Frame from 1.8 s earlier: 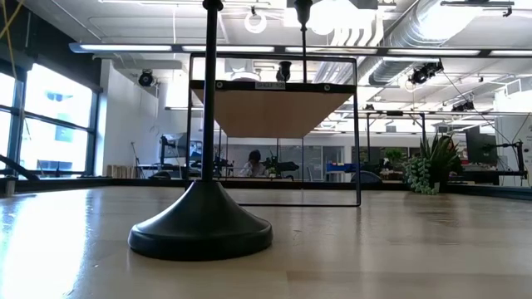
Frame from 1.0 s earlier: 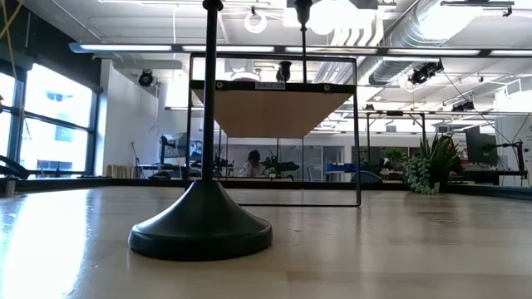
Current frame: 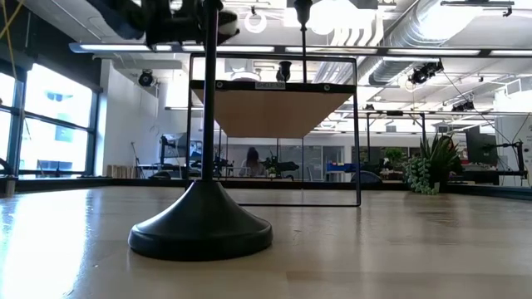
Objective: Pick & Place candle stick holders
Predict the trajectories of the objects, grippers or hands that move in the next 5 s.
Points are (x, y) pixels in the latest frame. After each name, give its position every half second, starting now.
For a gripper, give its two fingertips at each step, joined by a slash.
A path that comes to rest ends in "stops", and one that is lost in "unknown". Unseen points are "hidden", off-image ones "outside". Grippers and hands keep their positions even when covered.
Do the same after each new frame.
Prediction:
robot's left gripper: (239, 27)/(236, 15) (249, 71)/(247, 61) (252, 90)/(250, 81) (257, 102)/(254, 93) (260, 101)/(256, 92) (258, 88)/(256, 79) (261, 99)/(260, 91) (257, 115)/(256, 107) (254, 121)/(254, 114) (254, 122)/(253, 111) (257, 114)/(258, 101)

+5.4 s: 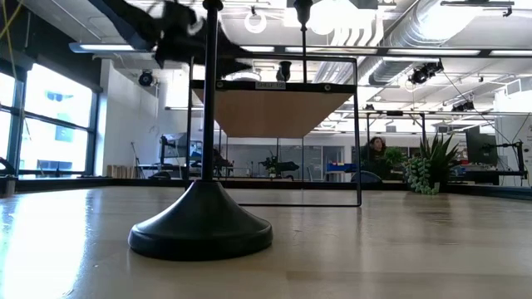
black candlestick holder: (205, 129) (205, 129) (205, 129) (205, 129) (205, 129) (205, 129) (205, 129) (205, 129) (205, 129) (207, 127) (218, 106)
robot's left gripper: (252, 69)/(252, 56) outside outside outside outside outside outside outside outside (245, 20)/outside (249, 18)/outside

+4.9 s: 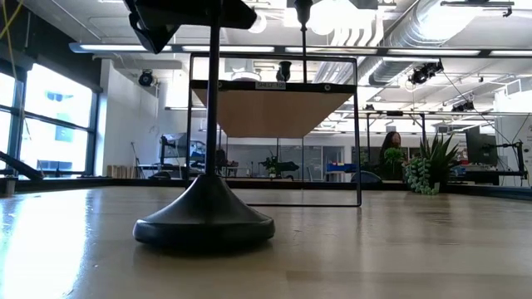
black candlestick holder: (209, 120) (251, 50) hidden hidden hidden hidden hidden hidden hidden hidden hidden
robot's left gripper: (249, 18)/outside outside outside outside outside outside outside outside outside outside outside

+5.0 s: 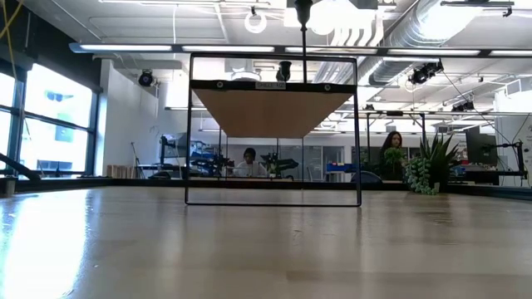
black candlestick holder: hidden hidden (454, 2) (454, 20) (421, 10) (369, 31) (323, 44) (302, 58) (297, 65) (297, 65) (285, 63)
robot's right gripper: outside outside outside (439, 9)/(439, 10) outside (362, 15)/(362, 15) (313, 32)/(313, 32) (292, 51)/(292, 51) (289, 61)/(289, 61) (289, 61)/(289, 61) (277, 57)/(277, 57)

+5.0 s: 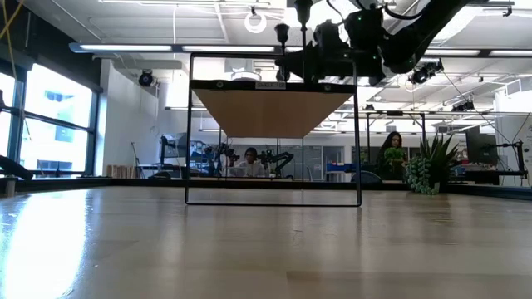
black candlestick holder: (285, 63) (287, 72) (293, 71) stops
robot's right gripper: (277, 57)/(277, 57) (278, 70)/(278, 70) (279, 71)/(278, 75) (281, 60)/(280, 67) (282, 56)/(280, 69) (283, 44)/(280, 56) (281, 19)/(276, 31) outside outside outside outside

